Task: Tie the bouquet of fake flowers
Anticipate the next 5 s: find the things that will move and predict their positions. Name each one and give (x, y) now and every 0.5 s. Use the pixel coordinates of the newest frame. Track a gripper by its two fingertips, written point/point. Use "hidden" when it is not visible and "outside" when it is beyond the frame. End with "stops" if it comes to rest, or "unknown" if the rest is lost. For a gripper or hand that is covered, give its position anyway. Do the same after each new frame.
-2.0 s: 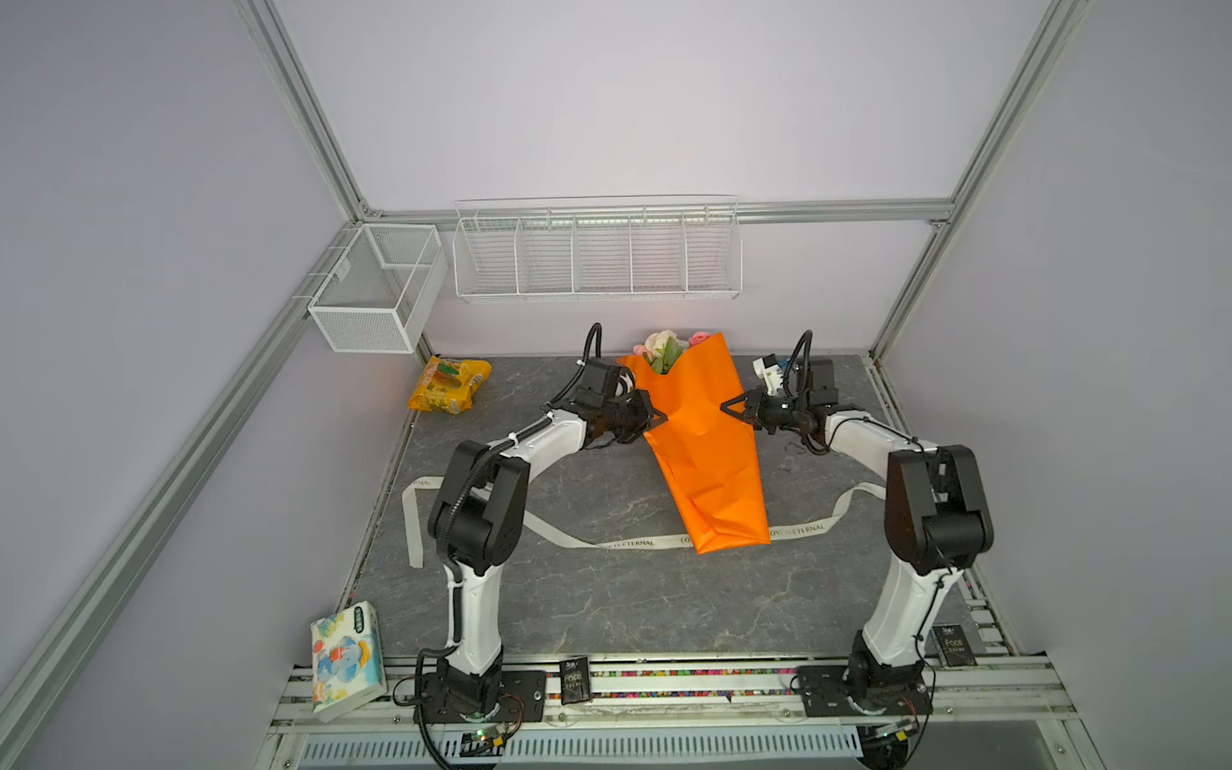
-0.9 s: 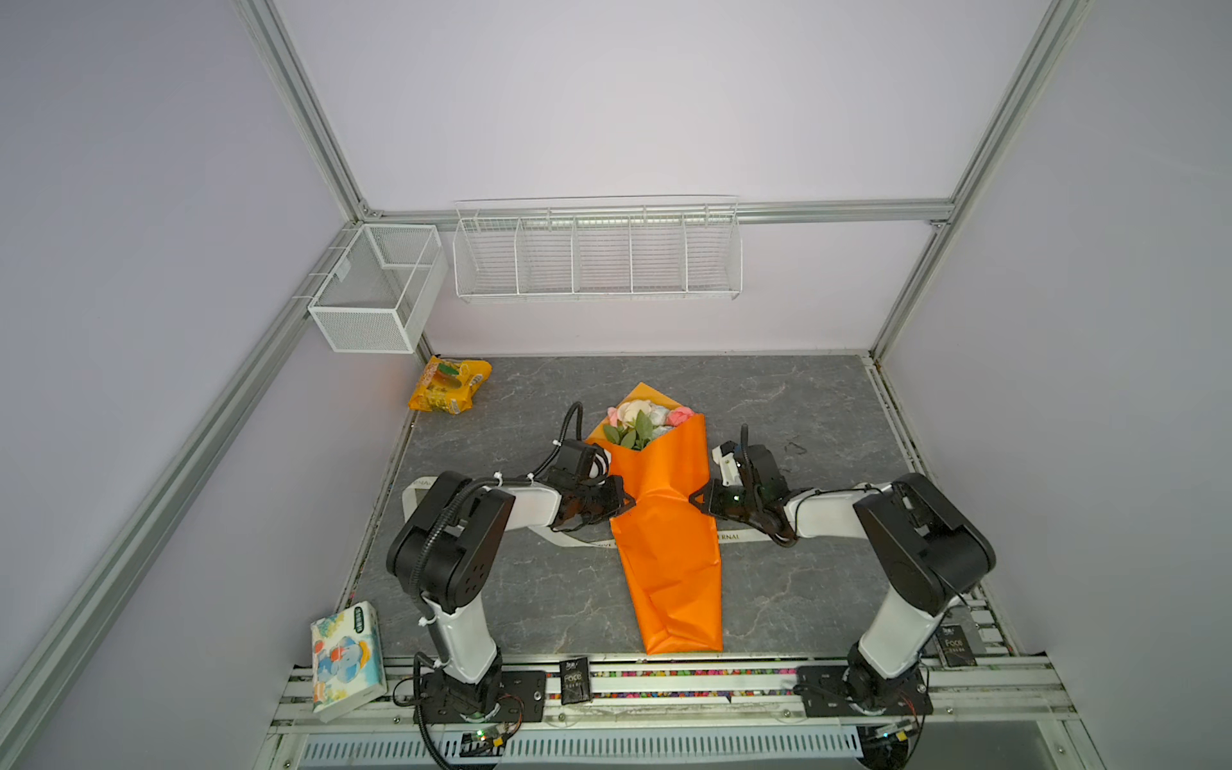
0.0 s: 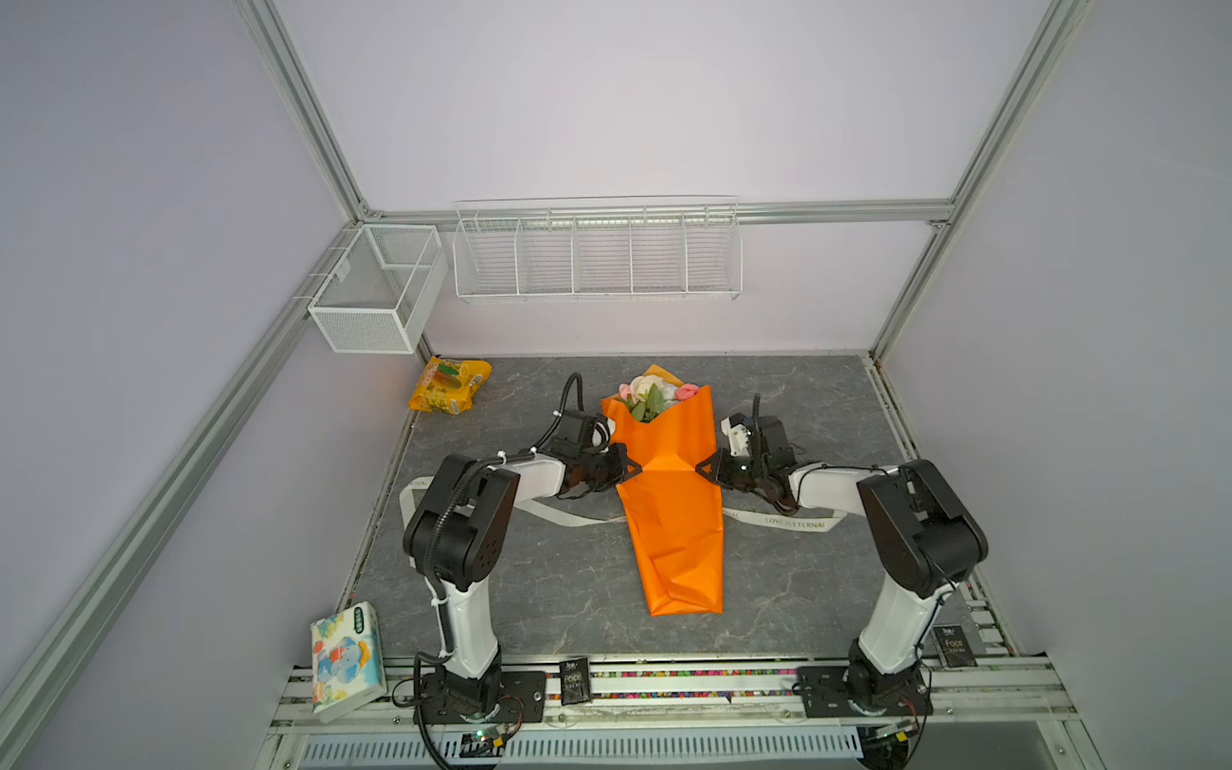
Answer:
cream printed ribbon: (649, 516) (649, 516) (649, 515) (649, 514) (649, 514) (650, 514) (656, 514) (666, 513) (664, 506) (628, 501) (612, 504)
robot's left gripper: (639, 470)/(639, 470) (634, 477)/(634, 477) (619, 475)/(635, 466) (583, 490)/(617, 475) (491, 518)/(519, 487) (483, 504)/(499, 482) (500, 492)/(501, 491) (504, 467)/(504, 466) (533, 460)/(534, 459) (567, 472)/(567, 471) (565, 467)/(565, 466)
robot's right gripper: (697, 468)/(699, 469) (701, 477)/(704, 478) (710, 466)/(726, 472) (760, 472)/(790, 483) (816, 503)/(849, 527) (823, 503)/(849, 528) (835, 500)/(861, 524) (843, 481)/(851, 489) (802, 435)/(803, 435) (599, 441)/(601, 440) (604, 471)/(623, 466)

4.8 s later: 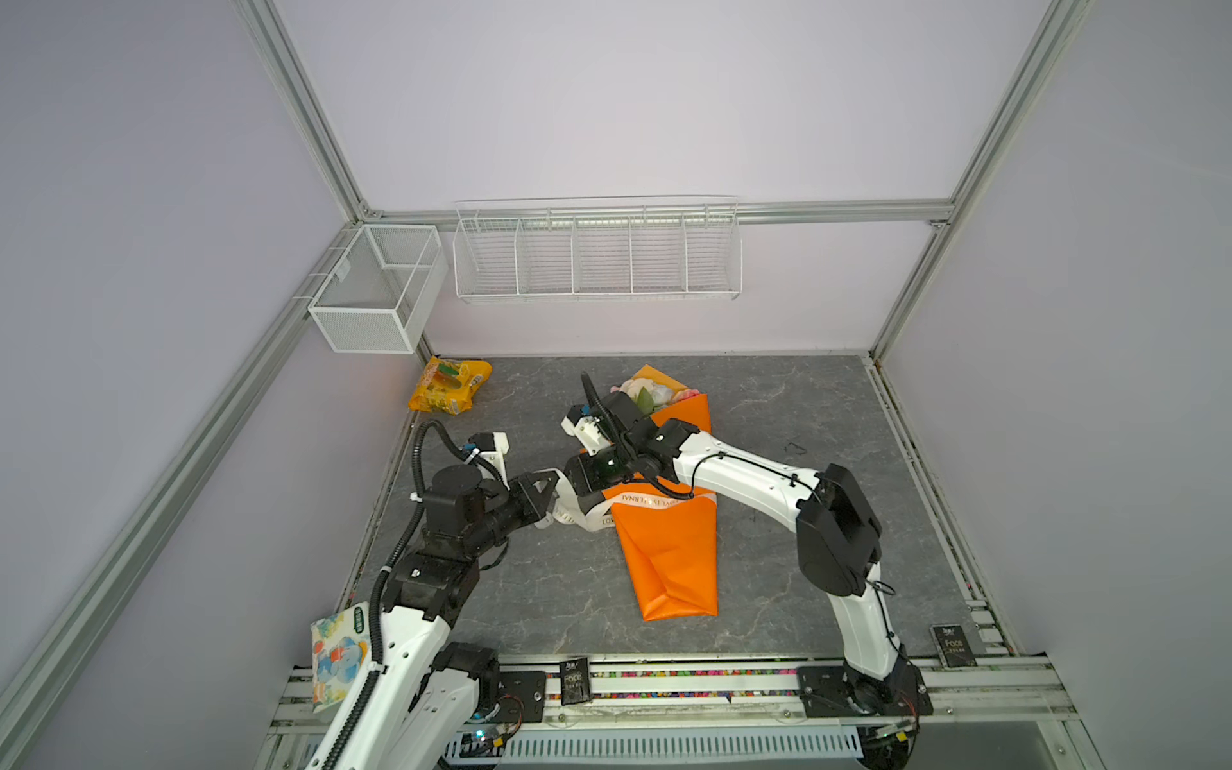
robot's left gripper: (554, 476)/(555, 475) (616, 451)/(617, 451) (682, 462)/(683, 462) (646, 476)/(674, 487) (637, 491)/(665, 511) (640, 504)/(660, 524) (651, 504)/(651, 505) (650, 500)/(668, 518) (648, 507)/(669, 530) (655, 515)/(658, 519) (657, 502)/(658, 503)
robot's right gripper: (560, 485)/(575, 480) (656, 462)/(675, 457) (701, 483)/(720, 484) (702, 490)/(722, 491) (702, 489)/(722, 490) (703, 488)/(723, 489) (699, 494)/(718, 496) (694, 491)/(712, 492) (700, 496)/(719, 498) (703, 498)/(722, 500) (703, 482)/(712, 484)

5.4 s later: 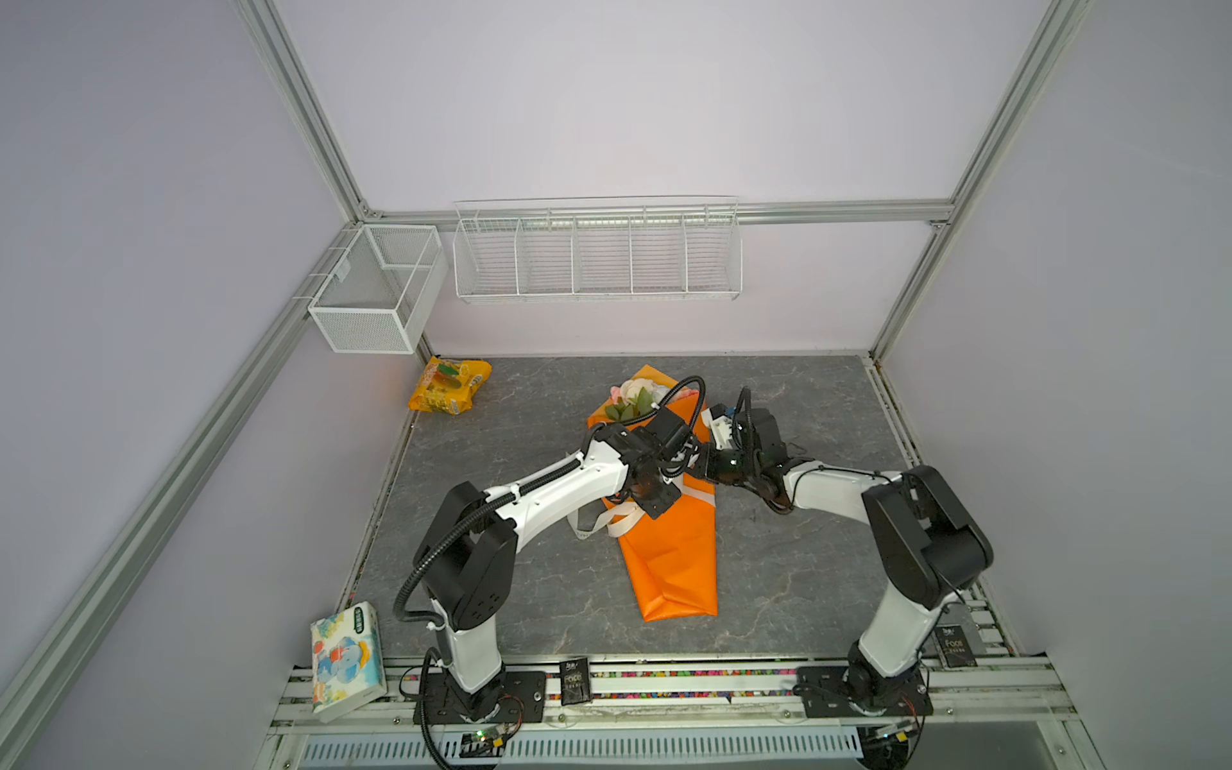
robot's left gripper: (658, 498)/(658, 498) (655, 491)/(655, 491) (655, 482)/(656, 482) (656, 475)/(656, 475) (655, 473)/(656, 474) (656, 472)/(656, 473) (656, 471)/(657, 472) (655, 472)/(656, 472) (654, 471)/(659, 475) (621, 482)/(650, 495) (552, 481)/(576, 478)
robot's right gripper: (673, 461)/(678, 463) (659, 476)/(662, 477) (677, 495)/(682, 496) (690, 490)/(701, 492) (663, 486)/(673, 493) (663, 472)/(671, 482) (658, 462)/(664, 471) (659, 466)/(659, 467) (680, 502)/(681, 503) (714, 520)/(715, 520) (712, 516)/(714, 516)

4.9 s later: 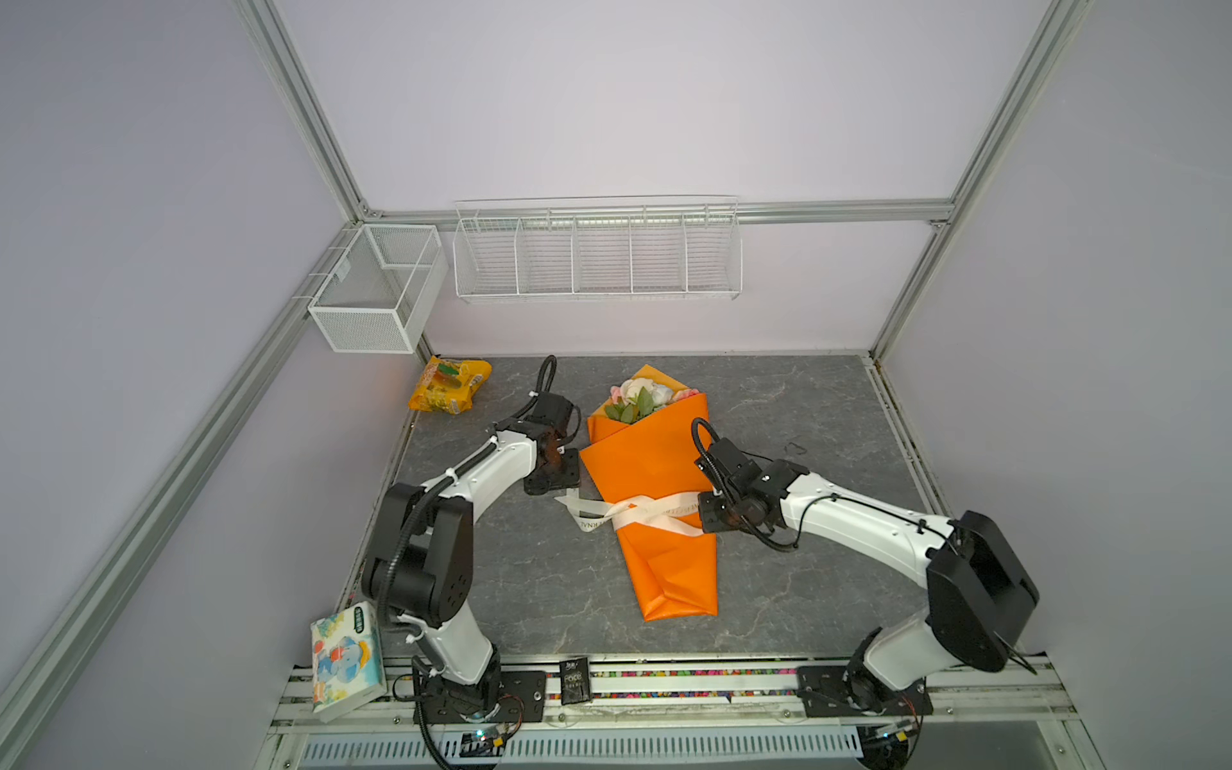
cream printed ribbon: (633, 510) (633, 508) (633, 508) (641, 512) (650, 516) (658, 520) (660, 522) (681, 514) (680, 524) stops
robot's left gripper: (552, 484)/(577, 480) (558, 472)/(576, 471) (567, 471)/(568, 471) (544, 458)/(545, 458) (545, 476)/(546, 476) (549, 475)/(550, 475) (548, 473)/(548, 473) (541, 476)/(542, 476) (535, 481)/(536, 480) (538, 487)/(539, 486) (519, 506)/(544, 493)
robot's right gripper: (712, 516)/(714, 516) (711, 513)/(712, 513) (711, 511)/(712, 511) (756, 506)/(758, 505) (784, 496)/(822, 493) (747, 514)/(775, 532) (759, 522)/(760, 523) (847, 446)/(863, 446) (805, 496)/(840, 509) (776, 463)/(797, 488) (784, 466)/(786, 470)

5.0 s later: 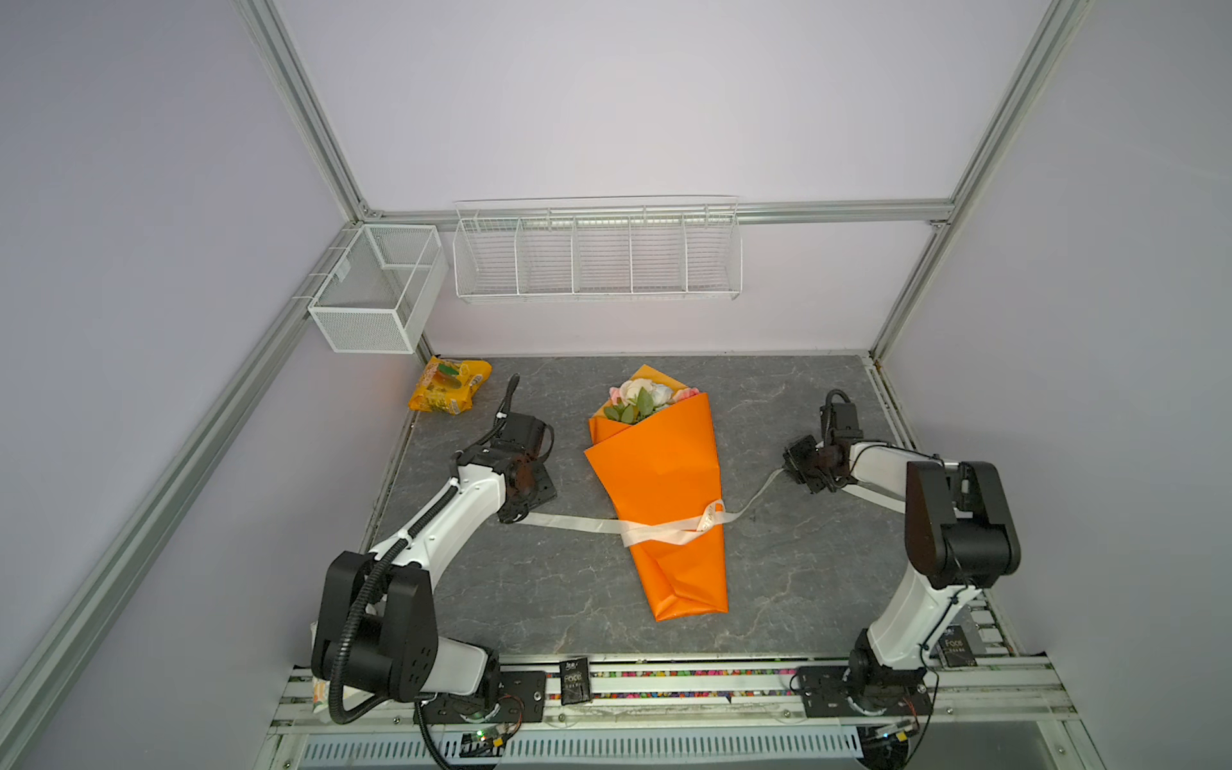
orange-wrapped flower bouquet: (662, 489) (662, 489) (662, 489) (662, 489) (662, 489) (662, 489) (660, 489) (656, 489) (653, 479) (649, 472) (649, 466)
cream printed ribbon: (689, 524) (696, 522) (699, 522) (701, 522) (699, 517) (696, 510) (693, 501) (689, 495) (683, 493) (670, 489) (664, 493)
robot's left gripper: (519, 506)/(544, 493) (576, 539)/(598, 516) (606, 540)/(618, 512) (613, 534)/(618, 509) (611, 527)/(612, 522) (597, 509)/(597, 508) (582, 492)/(583, 492) (560, 490)/(561, 490) (538, 503)/(539, 503) (513, 506)/(514, 506) (478, 521)/(479, 520)
robot's right gripper: (784, 466)/(786, 470) (787, 467)/(787, 468) (788, 470)/(788, 471) (789, 470)/(790, 471) (792, 470)/(793, 471) (787, 458)/(788, 459) (782, 435)/(783, 436) (791, 434)/(792, 434) (808, 438)/(809, 439) (832, 439)/(833, 439) (869, 450)/(870, 450)

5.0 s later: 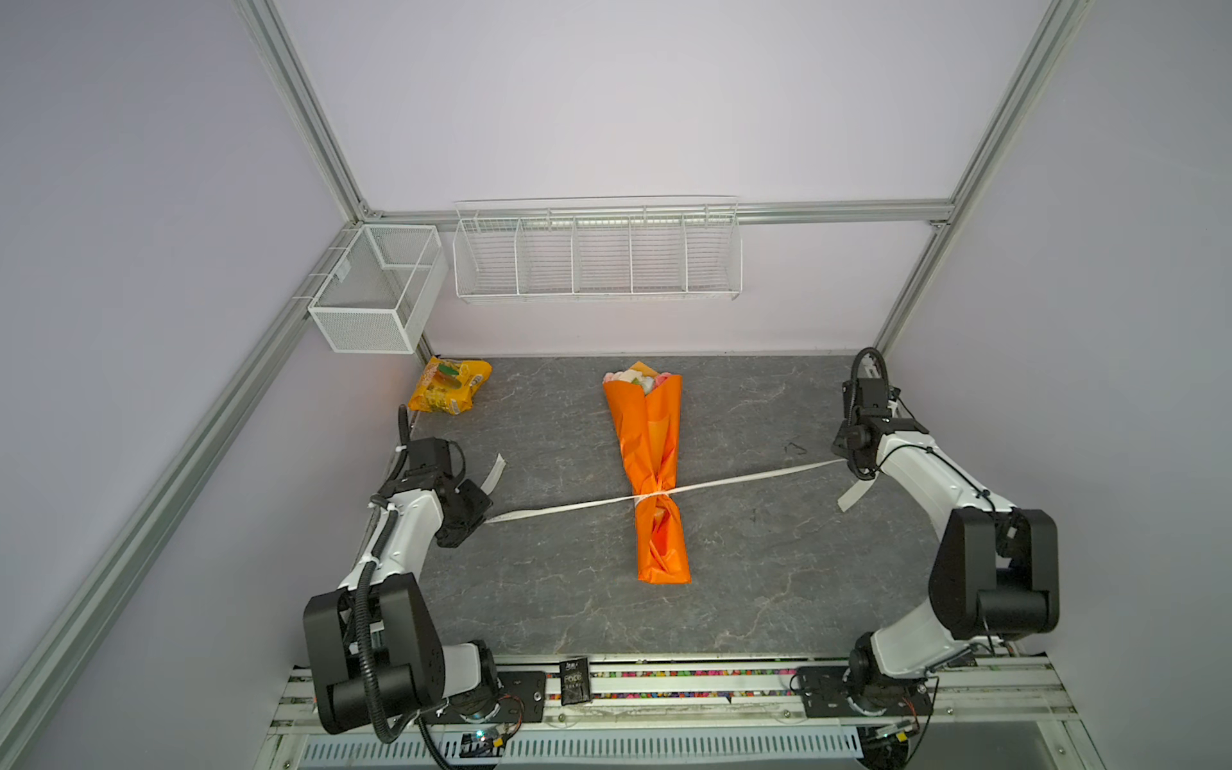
orange-wrapped flower bouquet: (649, 466) (639, 481) (635, 481) (635, 489) stops
cream printed ribbon: (664, 493) (660, 506) (660, 506) (660, 515) stops
robot's left gripper: (478, 521)/(479, 520) (462, 541)/(463, 540) (454, 534)/(455, 533) (452, 544)/(453, 544) (466, 507)/(467, 507) (493, 476)/(494, 476) (489, 476)/(490, 475) (488, 479)/(489, 479) (489, 478)/(491, 478) (488, 478)/(488, 477) (486, 488)/(493, 483)
robot's right gripper: (869, 450)/(870, 450) (872, 465)/(873, 466) (862, 464)/(863, 465) (872, 477)/(873, 477) (802, 447)/(827, 455) (733, 463)/(760, 469) (630, 500)/(658, 494) (631, 513)/(663, 502) (559, 539)/(575, 508) (563, 530)/(566, 518) (584, 515)/(585, 514)

